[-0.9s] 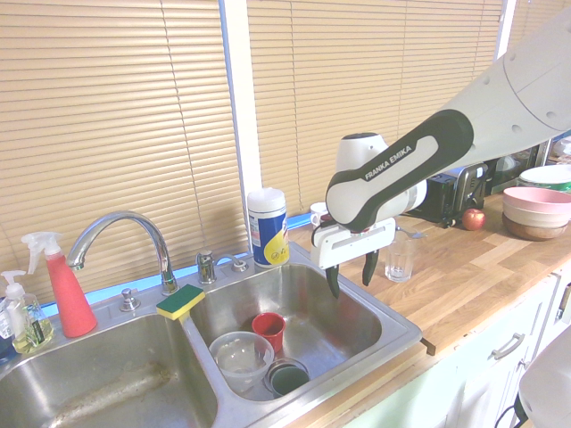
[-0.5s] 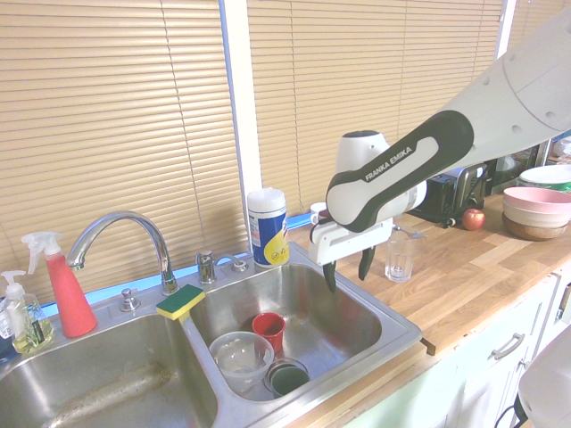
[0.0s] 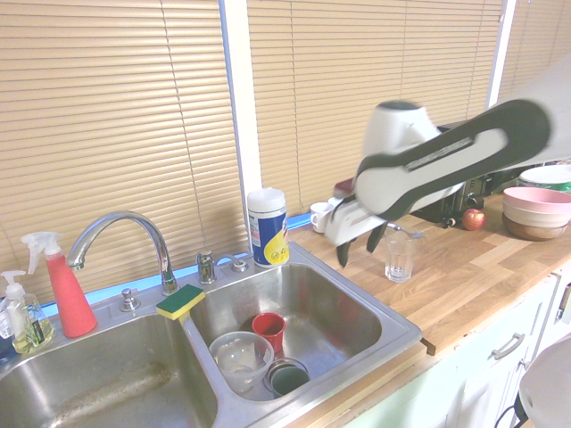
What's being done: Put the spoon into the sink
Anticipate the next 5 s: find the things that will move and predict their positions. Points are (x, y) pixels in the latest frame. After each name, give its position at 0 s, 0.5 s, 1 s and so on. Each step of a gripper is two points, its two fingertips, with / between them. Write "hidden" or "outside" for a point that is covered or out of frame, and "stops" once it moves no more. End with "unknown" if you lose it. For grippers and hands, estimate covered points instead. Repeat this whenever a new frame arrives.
metal spoon with white handle: (399, 228) (399, 228) (399, 228) (399, 228) (399, 228) (399, 228) (397, 228) (393, 224) (387, 219) (381, 214) (340, 249)
robot gripper: (344, 267)/(370, 252) (376, 226)/(400, 216) (387, 217)/(410, 210) (389, 222)/(411, 216) (391, 229)/(411, 223) (393, 231)/(407, 226) (393, 232)/(401, 229) (389, 229)/(394, 226) (383, 224)/(388, 221) (377, 219)/(381, 216) (336, 254)/(341, 251)

